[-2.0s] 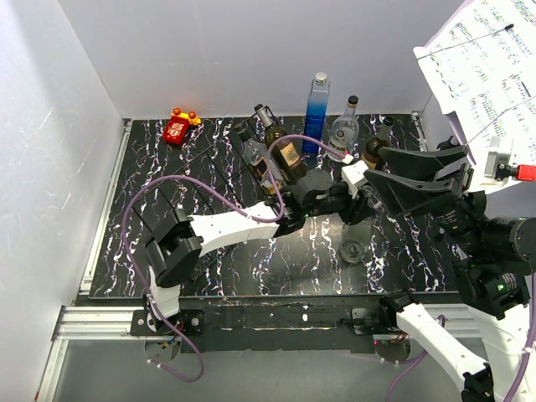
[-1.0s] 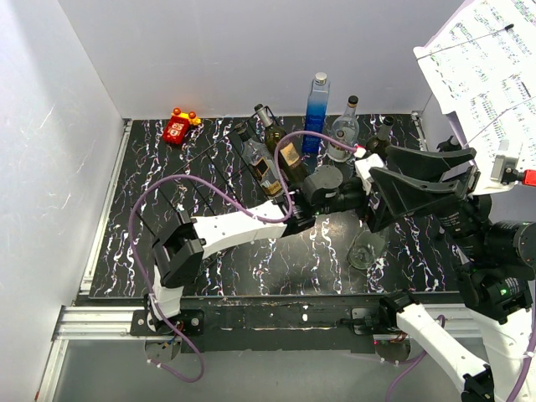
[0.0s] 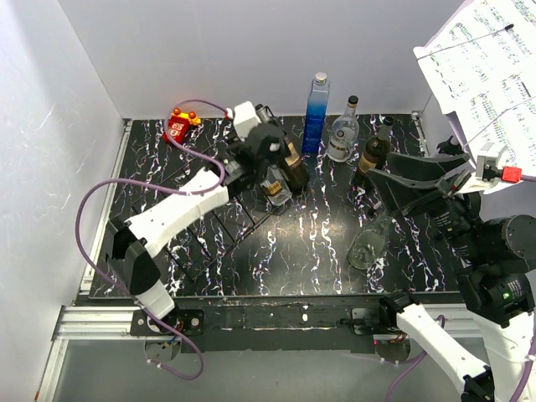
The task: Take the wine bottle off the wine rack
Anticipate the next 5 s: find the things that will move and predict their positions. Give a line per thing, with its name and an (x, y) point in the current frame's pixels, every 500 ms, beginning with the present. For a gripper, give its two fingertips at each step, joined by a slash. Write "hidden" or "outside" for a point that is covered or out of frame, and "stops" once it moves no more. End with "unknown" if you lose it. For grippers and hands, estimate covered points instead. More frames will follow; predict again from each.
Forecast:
square clear bottle with black and gold label: (264, 169) (264, 169) (264, 169) (264, 169) (264, 169) (265, 170) (268, 170) (273, 169) (285, 171) (322, 205) (342, 208)
robot's left gripper: (257, 154)/(282, 144) (232, 141)/(248, 131) (236, 137)/(252, 129) (237, 137)/(250, 131) (238, 139)/(251, 132) (242, 139)/(249, 135) (247, 131)/(255, 129) (260, 122)/(269, 121) (278, 133)/(288, 135) (331, 175)/(339, 180) (352, 178)/(359, 184)

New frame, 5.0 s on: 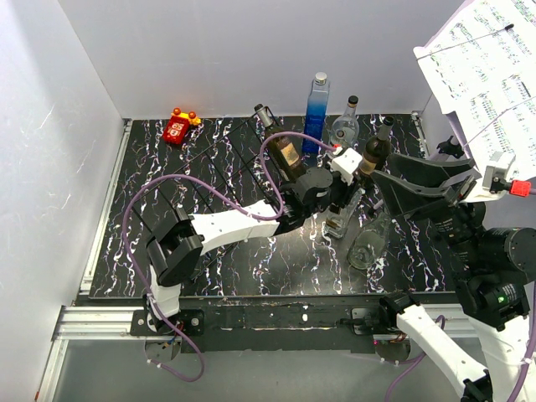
dark green wine bottle: (285, 153) (285, 153) (285, 153) (285, 153) (285, 153) (285, 153) (285, 153) (285, 153) (285, 153) (286, 157) (289, 163)
robot's left gripper: (352, 178)/(359, 184) (346, 158)/(373, 177) (312, 142)/(346, 154) (229, 141)/(262, 135) (172, 175)/(208, 174) (173, 204)/(207, 206) (166, 203)/(201, 204) (162, 202)/(197, 203) stops
robot's right gripper: (374, 168)/(392, 152) (374, 168)/(392, 152) (367, 161)/(383, 148) (345, 128)/(362, 118) (277, 112)/(294, 104) (255, 113)/(275, 103) (256, 121)/(272, 111) (260, 126)/(271, 119) (264, 124)/(271, 119) (268, 121)/(275, 117) (274, 119)/(282, 114)

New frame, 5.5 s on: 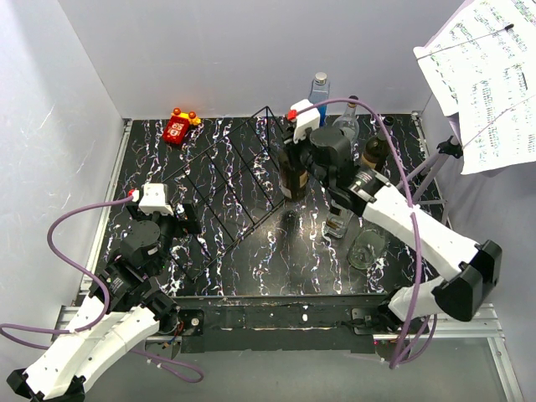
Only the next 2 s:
dark green wine bottle: (292, 170) (287, 205) (285, 235) stops
robot's left gripper: (161, 203)/(196, 203) (161, 202)/(196, 203) (161, 202)/(196, 203) (162, 202)/(197, 203) (174, 191)/(206, 201)
robot's right gripper: (286, 145)/(294, 141) (277, 192)/(283, 186) (281, 215)/(286, 208) (277, 217)/(288, 199) (297, 192)/(319, 179)

